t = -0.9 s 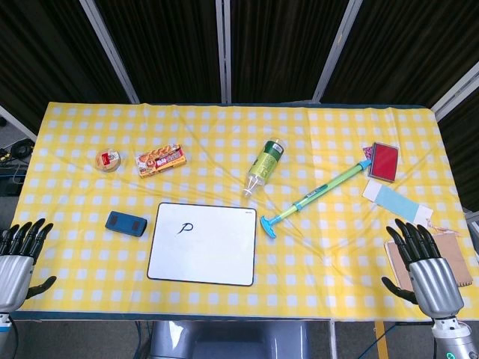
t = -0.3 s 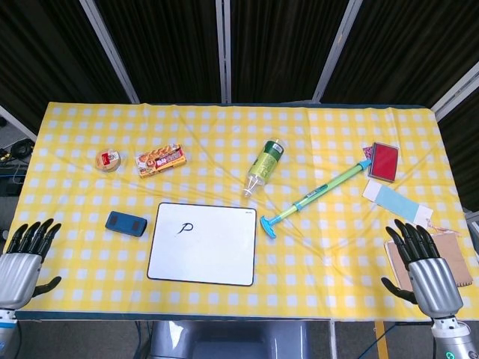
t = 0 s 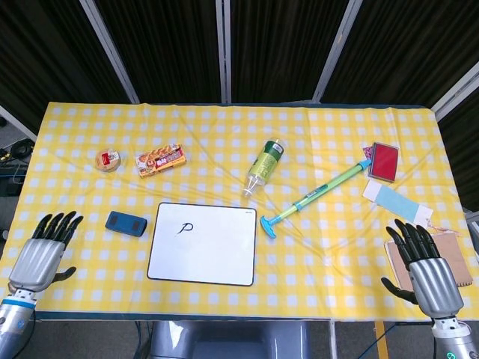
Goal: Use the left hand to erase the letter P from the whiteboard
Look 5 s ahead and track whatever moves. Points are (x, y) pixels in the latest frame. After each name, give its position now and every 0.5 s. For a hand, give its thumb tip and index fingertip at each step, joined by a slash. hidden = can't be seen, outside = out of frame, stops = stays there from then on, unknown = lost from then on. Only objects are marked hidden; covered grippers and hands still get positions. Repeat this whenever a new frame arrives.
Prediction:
blue whiteboard eraser: (126, 224) (126, 224) (126, 224) (129, 219) (155, 217) (191, 231) (204, 236) (183, 227) (182, 230) (206, 246) (193, 235)
left robot hand: (76, 268)/(82, 217) (111, 242)/(124, 209) (128, 239)/(140, 211) (134, 234)/(144, 207) (159, 230)/(169, 206) (193, 244)/(205, 221) (206, 249)/(219, 227) (186, 240)/(197, 218) (185, 242)/(197, 221) (208, 258)/(221, 238) (197, 247)/(209, 226)
right robot hand: (382, 278)/(387, 227) (385, 279)/(391, 227) (388, 278)/(396, 226) (390, 278)/(398, 226) (390, 278)/(400, 226) (393, 277)/(404, 224) (393, 277)/(404, 224) (390, 279)/(399, 225) stops

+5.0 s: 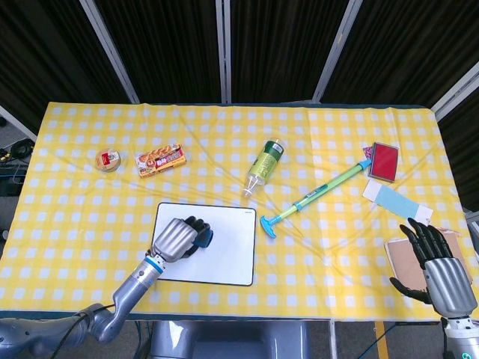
blue whiteboard eraser: (193, 235) (180, 220) (215, 238) (202, 232) (185, 223) (204, 228) (212, 227) (207, 222) (196, 220) (199, 221) (214, 227)
left robot hand: (197, 247)/(209, 226) (184, 232)/(195, 210) (219, 251)/(231, 229) (207, 244)/(218, 222) (190, 236)/(200, 213) (208, 240)/(219, 218) (216, 239)/(227, 218) (212, 234)/(222, 213) (201, 232)/(211, 210) (204, 233)/(214, 212) (219, 239)/(230, 219)

